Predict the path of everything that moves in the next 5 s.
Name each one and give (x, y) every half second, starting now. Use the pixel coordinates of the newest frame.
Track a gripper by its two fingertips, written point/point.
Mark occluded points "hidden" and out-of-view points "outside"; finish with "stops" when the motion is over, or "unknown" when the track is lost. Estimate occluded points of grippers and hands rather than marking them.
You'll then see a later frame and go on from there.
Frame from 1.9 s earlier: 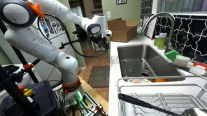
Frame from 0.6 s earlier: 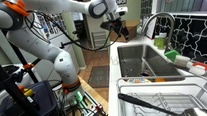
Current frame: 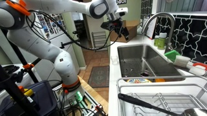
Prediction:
gripper: (128, 40)/(121, 38) (139, 55)/(134, 49) (149, 74)/(147, 63) (151, 86)/(153, 72) (143, 94)/(144, 77) (144, 107)/(143, 86) (149, 114)/(147, 93) outside/(149, 99) outside/(149, 103) outside/(150, 107) (151, 113)/(151, 111)

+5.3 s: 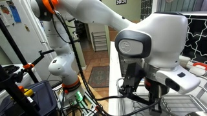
metal serving spoon with black handle: (160, 109) (158, 102) (158, 93) (158, 87) (159, 81) (148, 62) (137, 43) (131, 36) (130, 36) (128, 37) (127, 39)
gripper: (151, 113)/(151, 112) (152, 109)/(152, 108) (154, 100)/(153, 98) (155, 95)/(155, 94) (157, 89)/(157, 87) (155, 63)/(155, 62) (136, 45)/(137, 44) (129, 42)/(130, 41) (130, 42)/(130, 41) (125, 41)/(125, 40) (123, 41)/(123, 40)

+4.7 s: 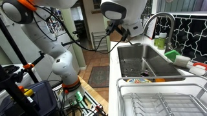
metal serving spoon with black handle: (127, 38) (127, 40) (132, 41) (135, 41) (135, 41) (136, 41) (133, 41) (130, 42) (127, 43) (124, 44) (121, 45)
gripper: (124, 41)/(124, 40) (124, 42)/(124, 41) (128, 43)/(129, 43) (130, 43)/(130, 42) (131, 43)/(131, 42) (131, 43)/(132, 43) (129, 44)/(130, 43) (126, 46)/(126, 45) (122, 46)/(123, 45) (120, 48)/(120, 47) (117, 48)/(117, 48)

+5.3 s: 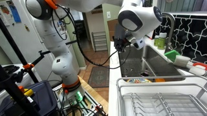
metal serving spoon with black handle: (119, 46) (118, 46) (117, 47) (117, 47) (116, 48) (116, 48) (116, 49) (115, 49) (115, 48) stops
gripper: (116, 49)/(116, 49) (115, 51)/(115, 50) (113, 51)/(113, 50) (112, 52)/(112, 51) (111, 53)/(111, 52) (110, 53)/(110, 52) stops

